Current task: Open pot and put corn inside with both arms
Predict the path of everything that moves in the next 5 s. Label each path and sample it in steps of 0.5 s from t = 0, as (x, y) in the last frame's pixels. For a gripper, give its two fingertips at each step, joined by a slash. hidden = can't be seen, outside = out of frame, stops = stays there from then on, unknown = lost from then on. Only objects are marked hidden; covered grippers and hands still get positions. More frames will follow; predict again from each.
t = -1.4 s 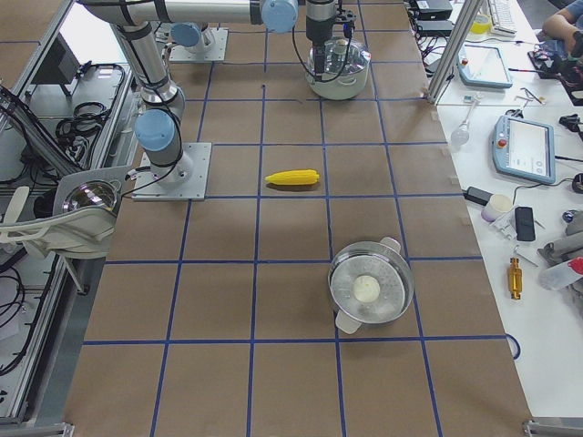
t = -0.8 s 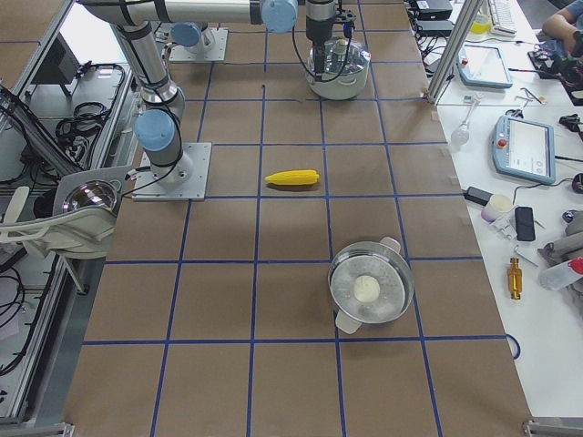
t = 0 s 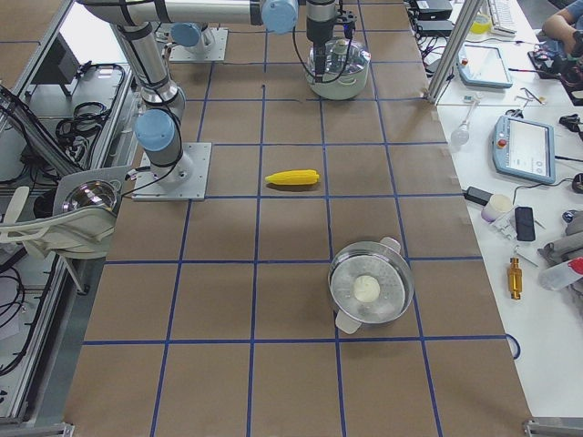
yellow corn cob: (292, 178) (292, 178) (292, 178) (292, 178) (292, 178) (292, 178) (292, 178) (294, 175) (307, 151) (321, 128) (333, 105)
left gripper: (318, 77)/(318, 72) (318, 78)/(318, 73) (317, 96)/(317, 90) (317, 116)/(317, 109) (315, 136)/(315, 128) (308, 153)/(308, 144) (301, 170)/(301, 161) (296, 182)/(296, 172) (309, 158)/(309, 149) (322, 134)/(322, 126) (334, 110)/(334, 103)
right gripper: outside outside outside outside (347, 35)/(347, 30) (345, 41)/(345, 35) (344, 46)/(344, 41) (343, 51)/(343, 46) outside outside outside

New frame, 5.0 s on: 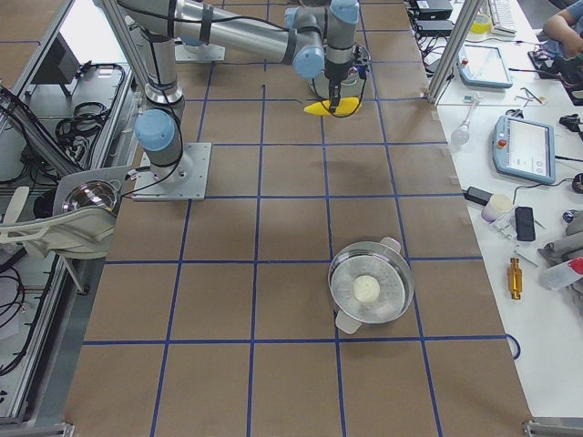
yellow corn cob: (332, 107) (334, 83) (335, 59) (335, 49) (335, 52) (337, 60) (339, 70) stops
left gripper: (333, 113)/(333, 106) (335, 88)/(335, 81) (336, 64)/(336, 57) (337, 53)/(337, 47) (336, 56)/(336, 50) (341, 55)/(341, 48) (347, 53)/(347, 47) (337, 73)/(337, 66) (326, 87)/(326, 80) (317, 87)/(317, 81) (311, 87)/(311, 81)

